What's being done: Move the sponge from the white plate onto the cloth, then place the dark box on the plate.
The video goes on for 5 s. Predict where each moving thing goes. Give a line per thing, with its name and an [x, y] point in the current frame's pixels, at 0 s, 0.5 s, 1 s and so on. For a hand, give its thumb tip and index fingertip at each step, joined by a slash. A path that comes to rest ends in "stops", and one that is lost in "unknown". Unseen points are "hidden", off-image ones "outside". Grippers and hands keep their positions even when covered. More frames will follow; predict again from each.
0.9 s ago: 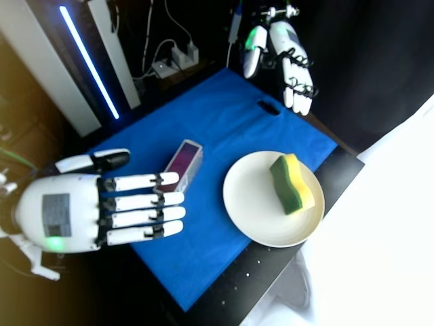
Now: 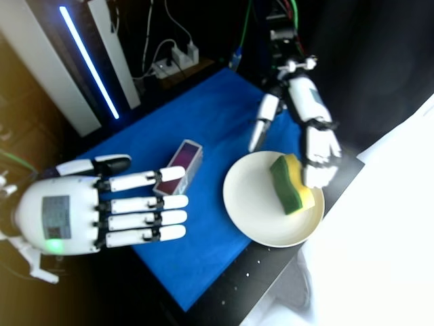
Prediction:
yellow and green sponge: [292, 184] [290, 183] [290, 182] [288, 178] [285, 171] [277, 160] [261, 113] [234, 96] [231, 96] [232, 86] [232, 81]
white plate: [273, 199] [271, 198] [270, 198] [270, 197] [270, 193] [271, 189] stops
left robot hand: [129, 162]/[183, 172] [130, 163]/[184, 173] [131, 163]/[185, 174] [133, 162]/[186, 173] [134, 162]/[186, 173] [134, 164]/[186, 177] [134, 165]/[184, 175] [138, 165]/[186, 173] [137, 161]/[187, 168] [133, 156]/[186, 159] [138, 158]/[190, 160]
right robot hand: [252, 150]/[310, 185] [259, 159]/[308, 195] [263, 164]/[307, 201] [267, 165]/[300, 193] [271, 165]/[286, 179] [264, 157]/[273, 166] [243, 96]/[252, 109] [224, 90]/[234, 99] [210, 88]/[235, 114] [204, 72]/[245, 95] [205, 59]/[254, 72]

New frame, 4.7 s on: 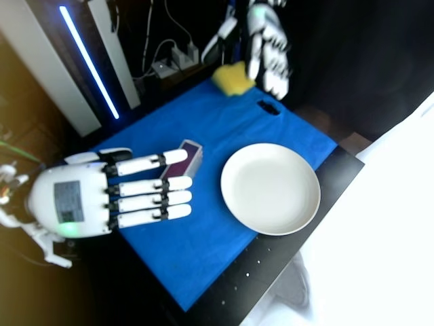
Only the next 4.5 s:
yellow and green sponge: [233, 79] [232, 82] [230, 85] stops
dark purple box: [179, 170] [179, 170] [179, 170] [182, 161] [207, 118] [269, 115] [283, 161] [267, 187] stops
left robot hand: [130, 153]/[186, 154] [143, 160]/[193, 165] [155, 167]/[200, 175] [166, 164]/[207, 173] [187, 126]/[226, 131] [251, 124]/[289, 134] [271, 164]/[308, 177] [250, 156]/[331, 169] [147, 132]/[199, 125] [65, 112]/[94, 89]
right robot hand: [204, 62]/[252, 77] [205, 57]/[256, 69] [206, 53]/[261, 61] [207, 50]/[264, 54] [209, 54]/[262, 55] [205, 58]/[259, 55] [195, 59]/[241, 54] [195, 60]/[239, 55] [203, 40]/[236, 26] [210, 24]/[234, 3]

